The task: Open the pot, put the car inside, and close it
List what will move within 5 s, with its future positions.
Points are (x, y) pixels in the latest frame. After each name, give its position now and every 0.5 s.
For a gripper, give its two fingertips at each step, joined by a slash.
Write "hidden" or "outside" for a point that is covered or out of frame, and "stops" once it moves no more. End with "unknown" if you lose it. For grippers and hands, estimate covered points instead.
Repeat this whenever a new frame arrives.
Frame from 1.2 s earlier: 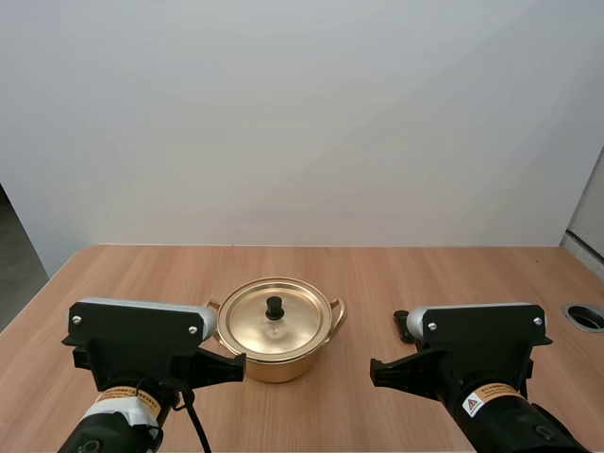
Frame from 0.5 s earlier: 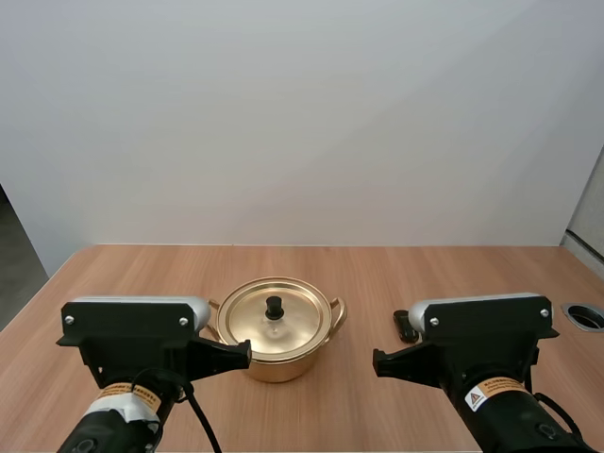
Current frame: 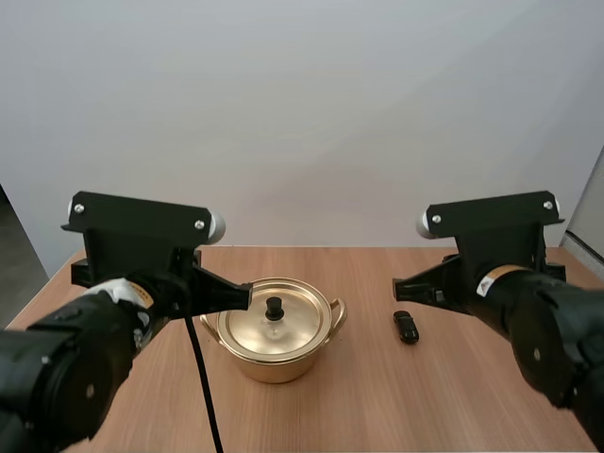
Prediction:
gold pot lid with black knob: (274, 319) (274, 319) (274, 319) (274, 319) (274, 320) (274, 301) (269, 254) (262, 200) (264, 124) (279, 95) (282, 116)
black toy car: (406, 327) (406, 327) (406, 327) (406, 327) (406, 327) (406, 327) (405, 326) (405, 326) (363, 265) (308, 311) (291, 339)
robot's left gripper: (196, 261)/(196, 261) (249, 271)/(249, 271) (270, 295)/(301, 303) (267, 298)/(293, 313) (272, 303)/(285, 310) (271, 288)/(284, 296) (273, 273)/(287, 281) (258, 183)/(274, 192) (253, 104)/(273, 112) (263, 71)/(285, 78) (263, 82)/(284, 90)
robot's right gripper: (451, 269)/(451, 269) (418, 281)/(418, 281) (398, 289)/(430, 285) (397, 289)/(429, 285) (393, 303)/(423, 299) (389, 325)/(419, 320) (389, 332)/(418, 327) (397, 331)/(417, 328) (351, 270)/(370, 265) (283, 323)/(300, 312) (293, 320)/(306, 312)

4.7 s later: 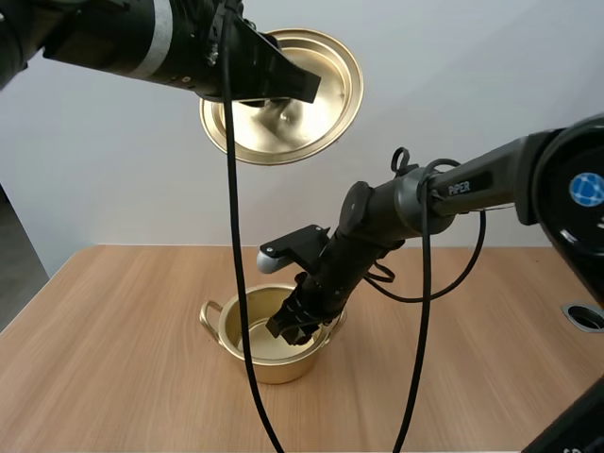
gold pot lid with black knob: (281, 96) (283, 129) (272, 235) (270, 301) (272, 311) (274, 320) stops
black toy car: (297, 332) (287, 344) (288, 344) (289, 348) hidden hidden hidden hidden hidden hidden hidden
robot's left gripper: (265, 75)/(287, 82) (268, 107)/(289, 114) (264, 223)/(280, 231) (267, 283)/(281, 290) (263, 284)/(285, 295) (257, 229)/(258, 229) (241, 180)/(241, 180) (192, 228)/(192, 228) (186, 281)/(187, 281) (190, 300)/(190, 300) (190, 300)/(190, 300)
robot's right gripper: (284, 339)/(302, 328) (329, 281)/(330, 280) (418, 242)/(418, 242) (419, 241)/(419, 241) (417, 240)/(417, 240) (368, 231)/(368, 231) (360, 218)/(360, 218) (434, 184)/(434, 184) (412, 239)/(412, 239) (411, 242)/(411, 242) (435, 296)/(435, 296)

